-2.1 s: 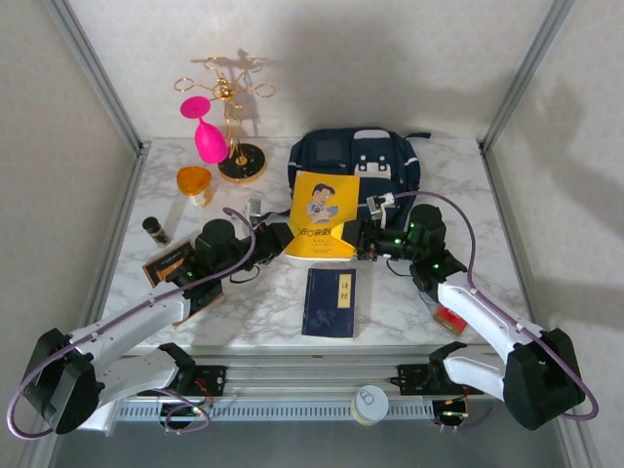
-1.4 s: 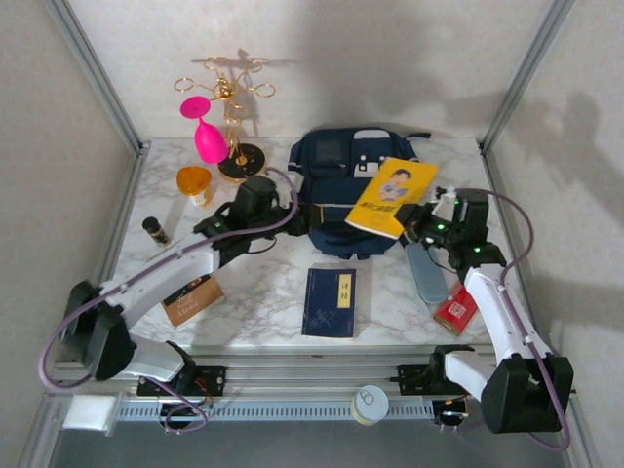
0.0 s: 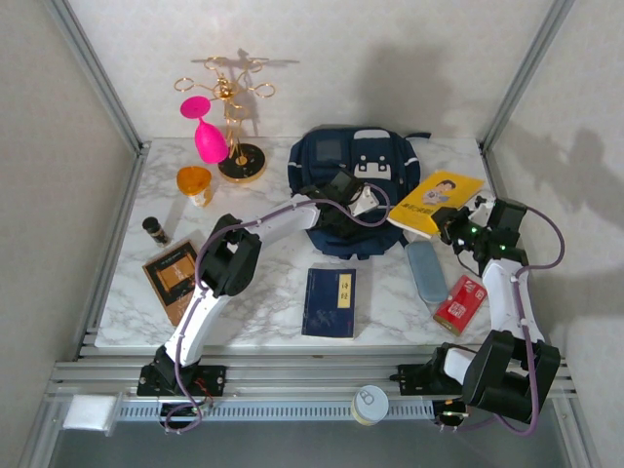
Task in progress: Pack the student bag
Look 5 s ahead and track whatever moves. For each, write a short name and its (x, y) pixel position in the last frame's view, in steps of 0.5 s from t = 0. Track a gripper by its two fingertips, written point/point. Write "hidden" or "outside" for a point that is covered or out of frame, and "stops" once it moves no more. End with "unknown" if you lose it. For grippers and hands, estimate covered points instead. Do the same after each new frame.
yellow book: (436, 203) (420, 210) (394, 215) (354, 209) (338, 197) (337, 198) (335, 186) (335, 181) (336, 179) hidden hidden
navy backpack: (353, 191) (351, 195) (348, 197) (345, 197) (338, 194) (338, 196) (337, 194) (335, 194) stops
robot's left gripper: (352, 220)/(354, 222) (349, 202)/(349, 202) (347, 166)/(347, 166) (348, 168)/(348, 168) (335, 157)/(335, 157) (339, 160)/(339, 160) (340, 160)/(340, 160) (338, 162)/(338, 162) (332, 183)/(335, 186) (285, 223)/(308, 224) (190, 260)/(217, 237)
robot's right gripper: (430, 216)/(431, 219) (429, 222)/(431, 225) (393, 232)/(394, 235) (356, 212)/(358, 214) (345, 201)/(358, 209) (347, 232)/(355, 235) (343, 219)/(344, 220) (348, 205)/(352, 207) (377, 212)/(386, 216) (351, 236)/(367, 239) (297, 259)/(316, 258)

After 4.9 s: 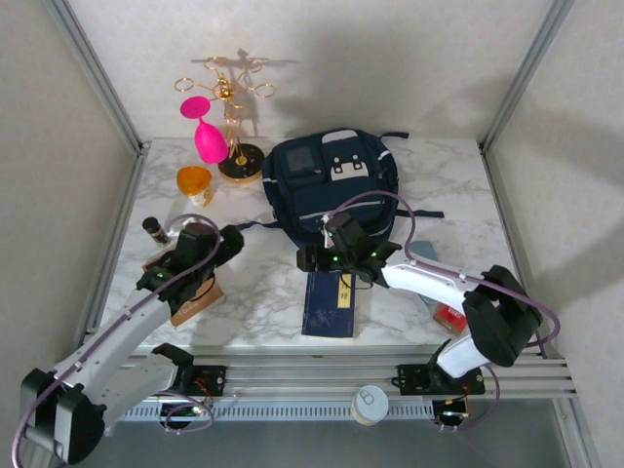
brown and black book: (183, 283) (183, 283) (183, 283) (195, 275) (206, 268) (216, 263) (216, 264) (224, 273) (231, 281) stops
robot's left gripper: (204, 253)/(233, 233) (144, 297)/(163, 265) (153, 300)/(171, 272) (177, 287)/(195, 268) (194, 283)/(212, 265) (195, 283)/(212, 265) (199, 287)/(215, 269) (199, 295)/(216, 275) (201, 292)/(219, 274) (205, 292)/(223, 276) (207, 293)/(224, 277)
robot's right gripper: (300, 259)/(318, 259) (292, 260)/(311, 259) (301, 252)/(320, 253) (305, 250)/(325, 251) (281, 253)/(301, 253) (244, 245)/(264, 242) (231, 266)/(252, 262) (249, 307)/(272, 302) (239, 277)/(263, 277) (237, 278)/(260, 280) (236, 270)/(256, 275)

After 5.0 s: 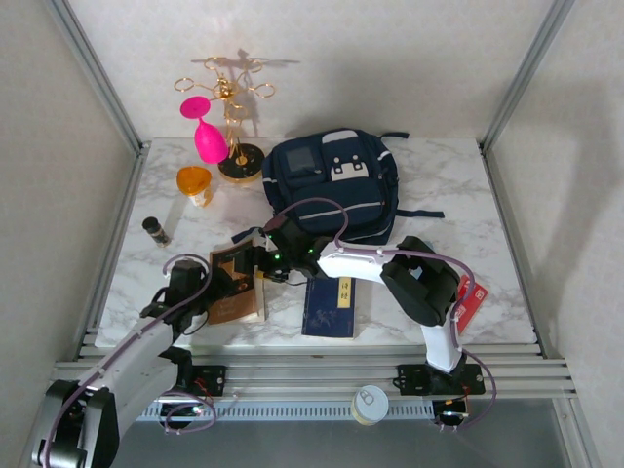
brown and black book: (235, 283) (239, 282) (241, 278) (249, 258) (273, 210) (286, 215) (293, 216) (309, 214) (323, 211) (378, 206) (421, 212)
robot's left gripper: (207, 293)/(224, 277) (211, 294)/(228, 278) (212, 294)/(229, 278) (204, 255)/(228, 236) (228, 230)/(245, 219) (274, 229)/(282, 225) (286, 226)/(288, 225) (306, 224)/(307, 224) (309, 222)/(312, 220) (301, 205)/(319, 202) (336, 238)/(355, 249)
robot's right gripper: (236, 270)/(256, 275) (243, 272)/(255, 275) (251, 274)/(254, 274) (249, 250)/(251, 251) (291, 205)/(292, 205) (303, 211)/(304, 211) (315, 213)/(321, 215) (320, 224)/(327, 231) (330, 222)/(331, 223) (377, 209)/(379, 211) (430, 222)/(431, 225)

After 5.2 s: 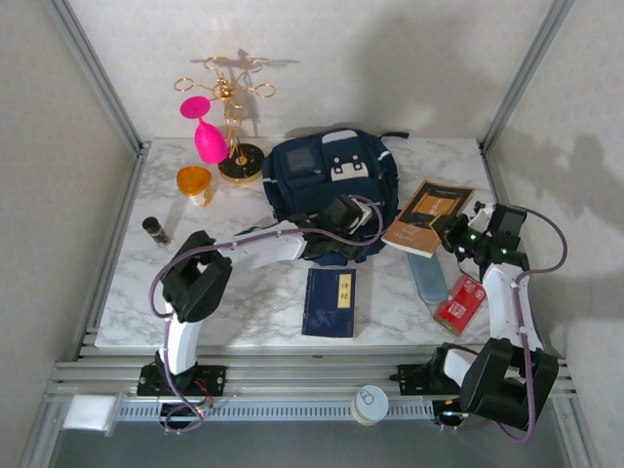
brown and black book: (428, 218) (429, 222) (413, 226) (379, 229) (341, 212) (336, 202) (334, 195) (332, 189) (332, 189) (332, 189) hidden
robot's left gripper: (343, 231)/(361, 244) (354, 232)/(362, 239) (352, 220)/(353, 221) (344, 179)/(344, 179) (341, 176)/(342, 176) (335, 166)/(336, 166) (343, 170)/(343, 171) (344, 167)/(345, 168) (344, 167)/(344, 168) (343, 169)/(344, 169) (342, 209)/(350, 212)
robot's right gripper: (432, 224)/(433, 227) (432, 229)/(434, 232) (430, 229)/(431, 233) (384, 236)/(386, 239) (344, 210)/(346, 212) (346, 202)/(363, 212) (351, 223)/(359, 226) (346, 202)/(351, 204) (344, 218)/(345, 219) (341, 215)/(343, 215) (368, 228)/(377, 230)

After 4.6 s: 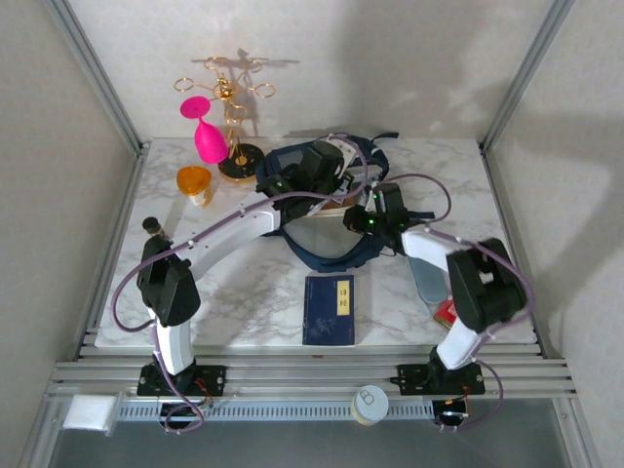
dark blue book: (329, 310) (329, 310) (329, 310) (329, 310) (328, 310) (327, 310) (326, 309) (325, 306) (319, 284) (314, 252) (315, 242)
robot's left gripper: (343, 173)/(343, 173) (340, 217)/(351, 221) (306, 275)/(323, 276) (305, 303)/(319, 304) (302, 304)/(316, 304) (302, 304)/(315, 304) (302, 304)/(315, 304) (300, 302)/(315, 302) (276, 264)/(298, 259) (272, 251)/(292, 244) (291, 245)/(300, 243)
robot's right gripper: (345, 218)/(347, 218) (371, 236)/(382, 239) (361, 291)/(381, 296) (343, 301)/(362, 308) (335, 303)/(353, 310) (333, 298)/(348, 304) (339, 301)/(345, 303) (339, 301)/(340, 301) (331, 280)/(332, 280) (333, 239)/(333, 239) (332, 231)/(332, 231)

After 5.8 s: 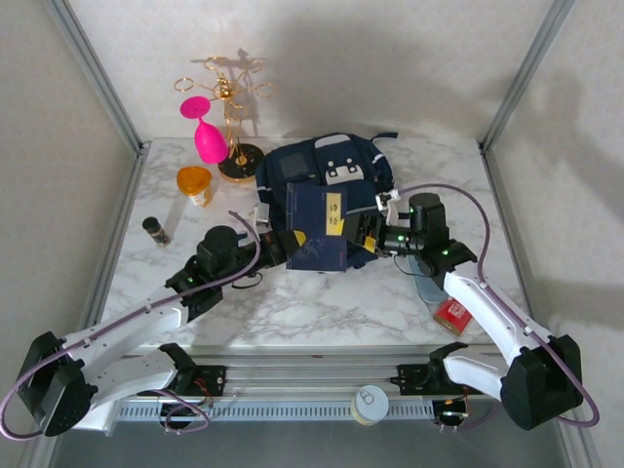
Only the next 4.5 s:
dark blue book: (317, 227) (324, 218) (351, 214) (378, 209) (400, 209) (415, 218) (408, 224) (367, 227) (339, 225) (332, 217)
navy backpack: (327, 201) (327, 201) (327, 201) (327, 201) (327, 201) (327, 201) (326, 204) (325, 213) (324, 219) (324, 220)
robot's left gripper: (302, 236)/(303, 235) (309, 227)/(310, 227) (309, 228)/(310, 227) (305, 224)/(317, 223) (328, 239)/(347, 249) (343, 238)/(358, 251) (353, 236)/(353, 236) (347, 188)/(347, 188) (339, 191)/(339, 191) (338, 189)/(338, 190)
robot's right gripper: (337, 230)/(353, 239) (335, 235)/(339, 244) (337, 240)/(339, 243) (359, 226)/(360, 227) (415, 225)/(416, 227) (424, 234)/(425, 236) (422, 239)/(423, 241) (389, 243)/(390, 245) (339, 232)/(341, 234) (349, 230)/(363, 237)

